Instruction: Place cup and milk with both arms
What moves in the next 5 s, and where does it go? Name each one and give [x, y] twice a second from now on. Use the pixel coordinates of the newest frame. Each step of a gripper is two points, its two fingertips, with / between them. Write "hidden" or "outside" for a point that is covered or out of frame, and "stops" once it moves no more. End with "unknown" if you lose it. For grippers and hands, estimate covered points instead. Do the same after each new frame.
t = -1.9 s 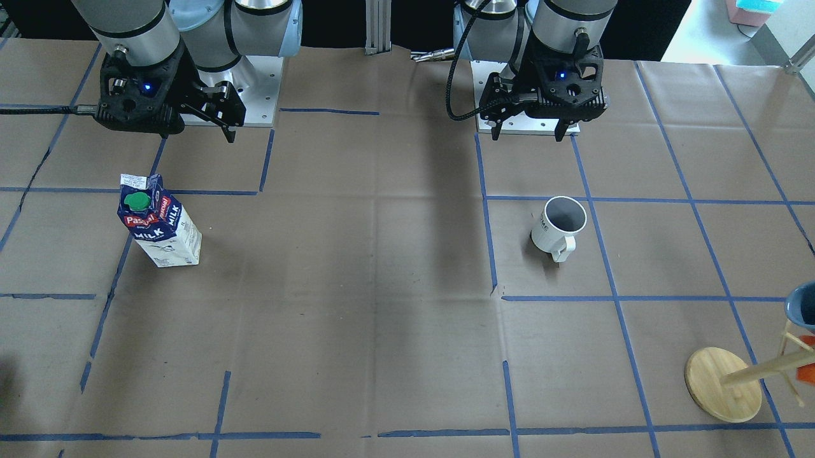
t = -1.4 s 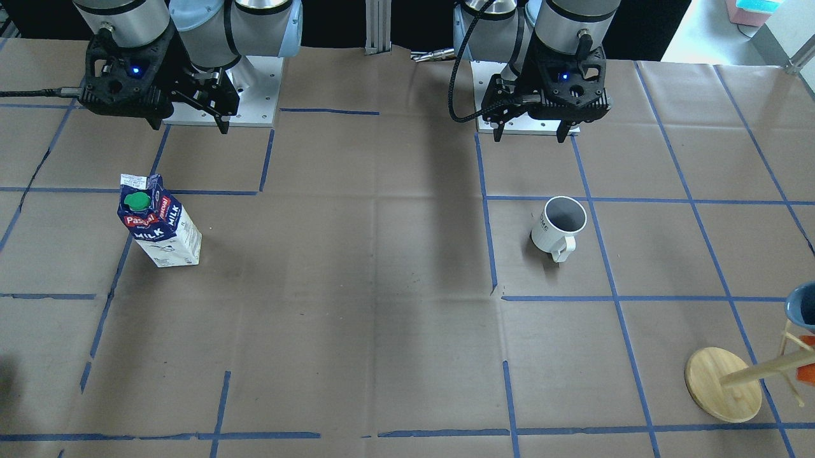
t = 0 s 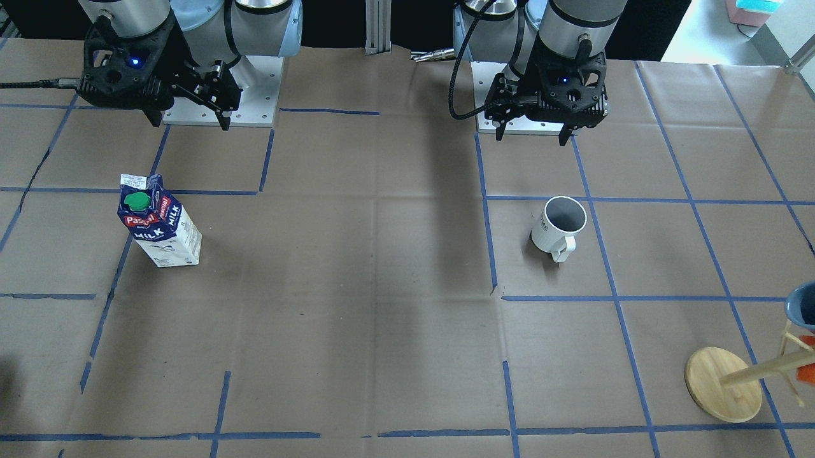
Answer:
white mug: [559, 228] [559, 228] [559, 228] [559, 228] [559, 228] [559, 228] [559, 230] [558, 234] [555, 240] [466, 298] [429, 322]
robot's left gripper: [558, 142]/[501, 137] [574, 149]/[520, 145] [603, 170]/[555, 168] [614, 191]/[569, 190] [605, 204]/[563, 203] [601, 214]/[561, 213] [588, 216]/[562, 215] [579, 220]/[577, 220] [567, 238]/[565, 238] [492, 286]/[490, 287] [439, 317]/[436, 318]

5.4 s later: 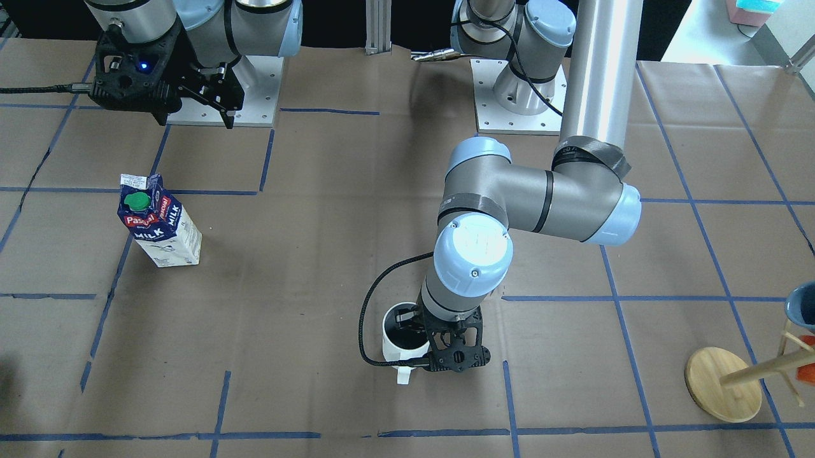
robot's left gripper: [431, 329]/[429, 329] [428, 336]/[426, 337] [425, 338]/[422, 339] [442, 335]/[407, 338] [458, 312]/[405, 316] [484, 237]/[425, 236] [523, 151]/[463, 146] [558, 104]/[497, 96] [573, 102]/[513, 92] [583, 102]/[523, 91] [595, 99]/[536, 91]
robot's right gripper: [227, 125]/[166, 122] [227, 125]/[166, 122] [227, 125]/[166, 122] [227, 125]/[165, 122] [229, 124]/[168, 121] [214, 124]/[152, 121] [136, 129]/[73, 126] [151, 171]/[95, 171] [166, 196]/[114, 197] [173, 207]/[123, 209] [167, 203]/[123, 203]

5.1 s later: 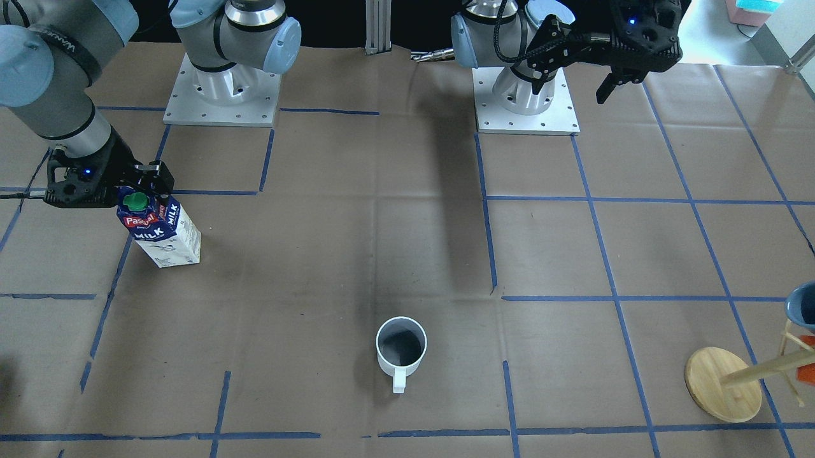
blue and white milk carton: [160, 224] [154, 226] [180, 249] [225, 284] [270, 319] [301, 333] [324, 333] [344, 332] stops
robot's left gripper: [596, 99]/[537, 91] [596, 99]/[537, 91] [596, 99]/[537, 91] [596, 99]/[537, 91] [596, 98]/[537, 90] [597, 98]/[538, 90] [597, 98]/[538, 90] [595, 96]/[536, 87] [596, 93]/[537, 85] [615, 96]/[556, 89] [623, 98]/[565, 93]
robot's right gripper: [164, 203]/[124, 203] [156, 203]/[123, 203] [146, 208]/[114, 208] [164, 239]/[129, 240] [259, 298]/[223, 297] [314, 318]/[280, 314] [341, 316]/[308, 311] [352, 316]/[313, 310] [346, 309]/[287, 299] [300, 235]/[233, 229] [240, 169]/[176, 164]

